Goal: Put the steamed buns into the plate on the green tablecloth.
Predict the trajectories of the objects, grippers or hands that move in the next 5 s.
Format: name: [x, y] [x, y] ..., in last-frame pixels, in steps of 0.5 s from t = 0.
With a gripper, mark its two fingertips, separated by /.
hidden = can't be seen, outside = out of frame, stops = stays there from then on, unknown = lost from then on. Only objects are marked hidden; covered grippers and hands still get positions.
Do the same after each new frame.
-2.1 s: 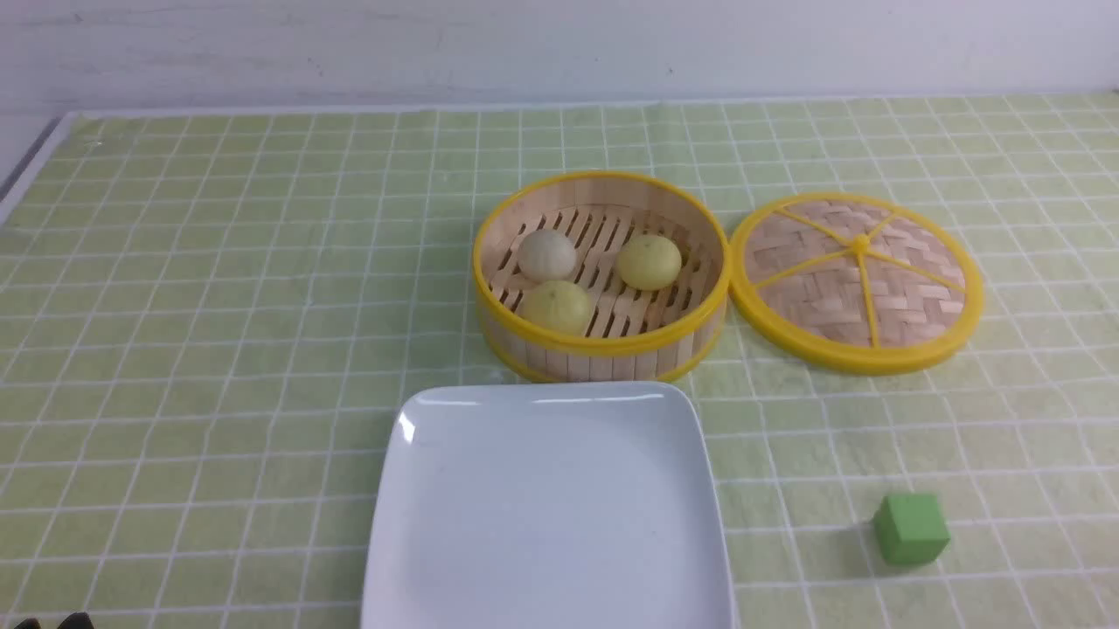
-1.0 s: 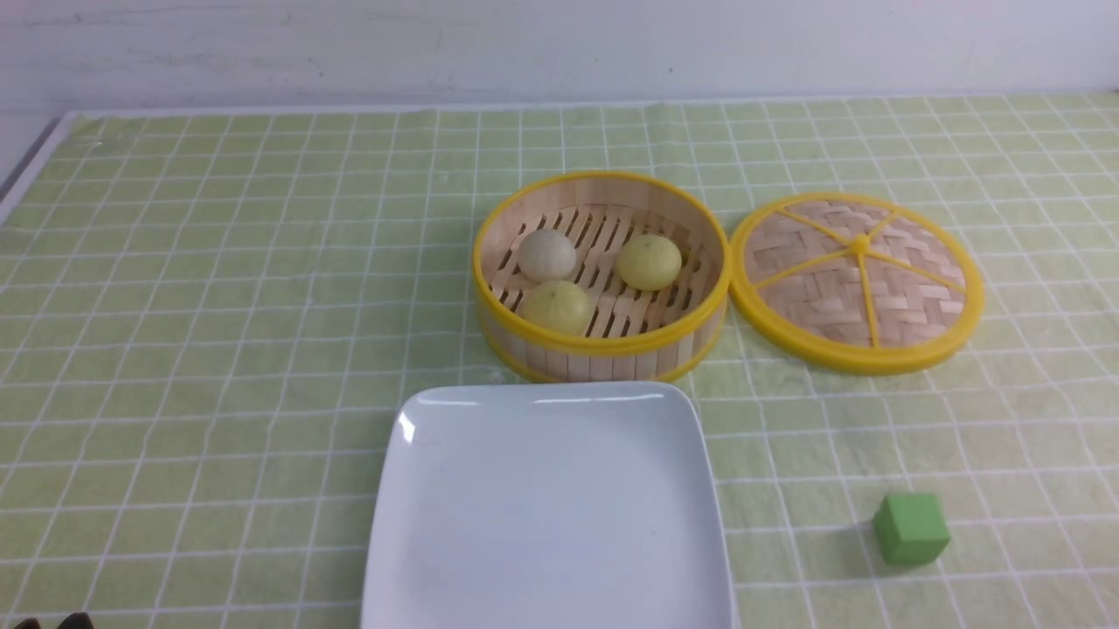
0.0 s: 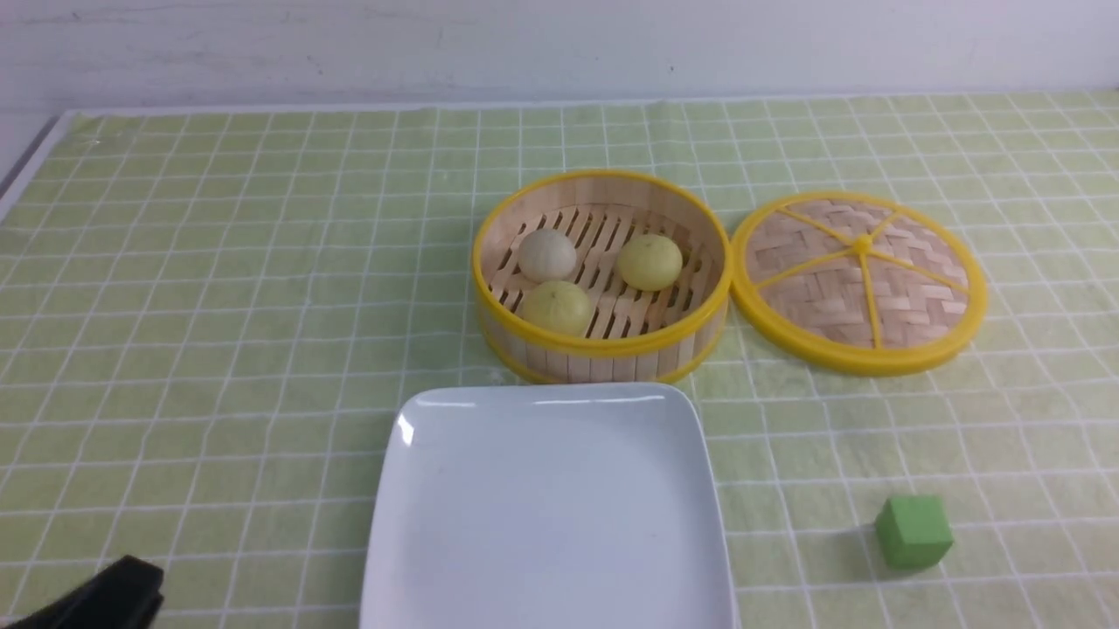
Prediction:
yellow steamed bun: [649, 262] [649, 262] [649, 262] [643, 298] [629, 388] [614, 475] stops
yellow steamed bun: [556, 311] [556, 311] [556, 311] [556, 311] [556, 311] [556, 311] [556, 311] [556, 311] [559, 309] [499, 303] [479, 514]
robot's left gripper: [141, 599]/[141, 577] outside [253, 603]/[284, 590] [246, 600]/[289, 581] [244, 586]/[286, 567] [243, 554]/[275, 538] [393, 373]/[397, 371] [538, 277]/[587, 270] [548, 295]/[557, 295] [502, 352]/[506, 353] [458, 472]/[531, 479]
robot's right gripper: outside [1019, 566]/[1020, 566] [717, 318]/[740, 311] [640, 269]/[657, 265] [628, 375]/[632, 373] [622, 371]/[668, 353] [940, 473]/[940, 473] [966, 481]/[966, 481] [959, 471]/[961, 469] [957, 483]/[960, 481] [951, 478]/[955, 476]

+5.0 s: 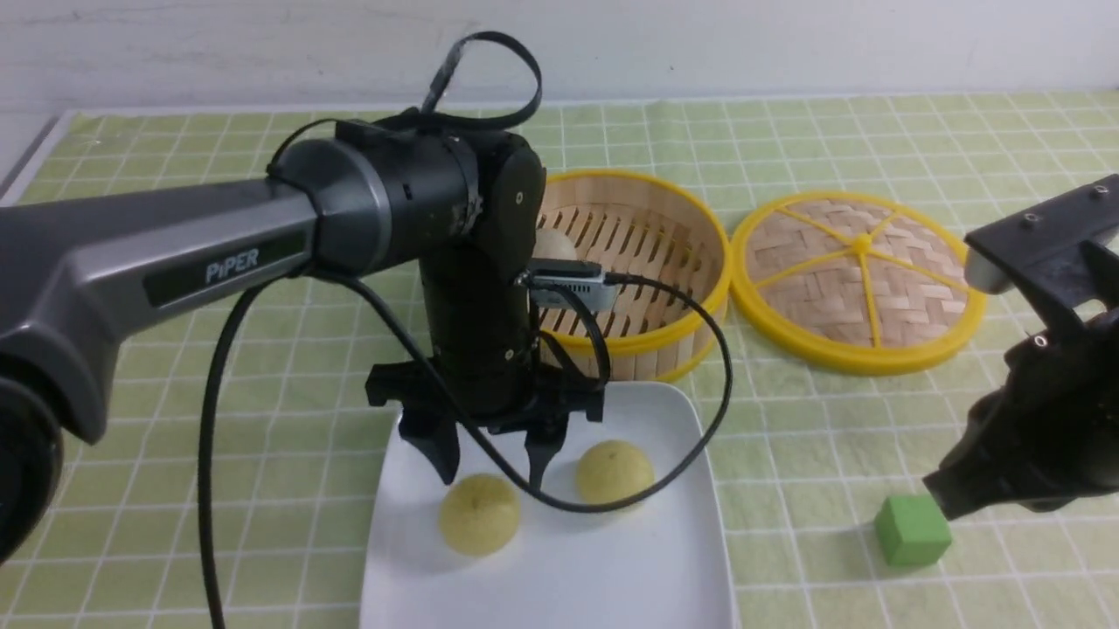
white steamed bun: [546, 257] [546, 257] [546, 257] [546, 187] [497, 493] [484, 569] stops
robot's left gripper: [458, 472]/[531, 479] [510, 243]/[516, 243] [521, 222]/[573, 217] [549, 177]/[552, 177] [484, 494]/[489, 495] [486, 561]/[531, 566] [453, 489]/[537, 507] [486, 496]/[493, 498] [509, 467]/[509, 467] [493, 457]/[493, 458] [461, 404]/[462, 404]
robot's right gripper: [951, 478]/[955, 476] [948, 479]/[954, 476] [950, 458]/[958, 453] [951, 461]/[962, 455] [946, 458]/[958, 451] [968, 464]/[981, 456] outside outside [1112, 511]/outside [1093, 577]/[1110, 561] outside

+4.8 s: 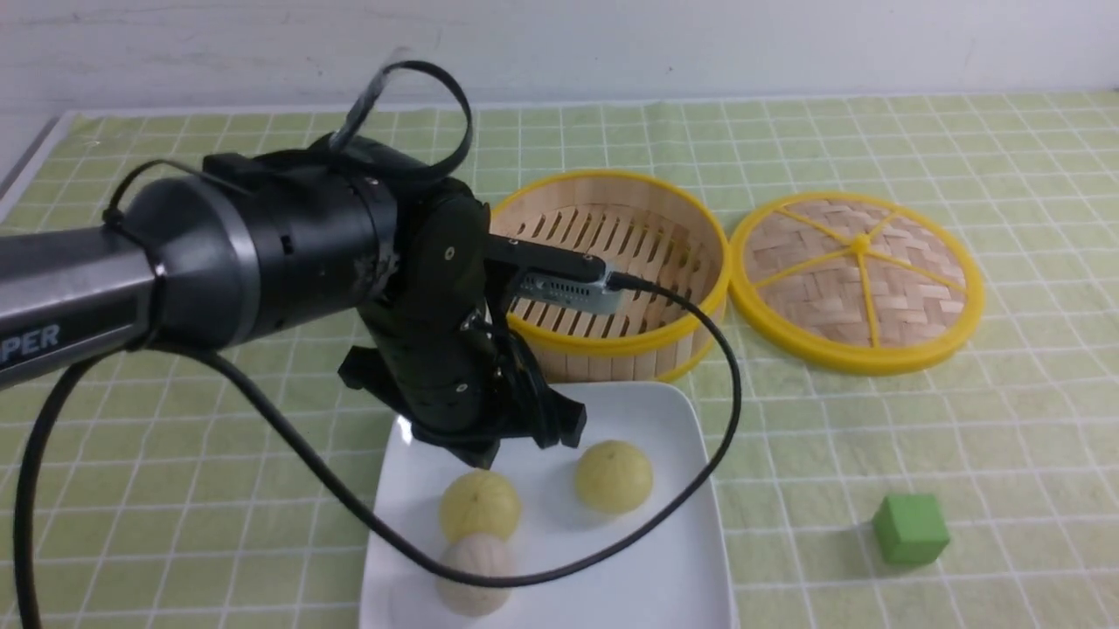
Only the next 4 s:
robot's left gripper: [486, 453]/[486, 453] [315, 389]/[316, 389] [266, 418]/[267, 418] [220, 505]/[224, 506] outside outside stops

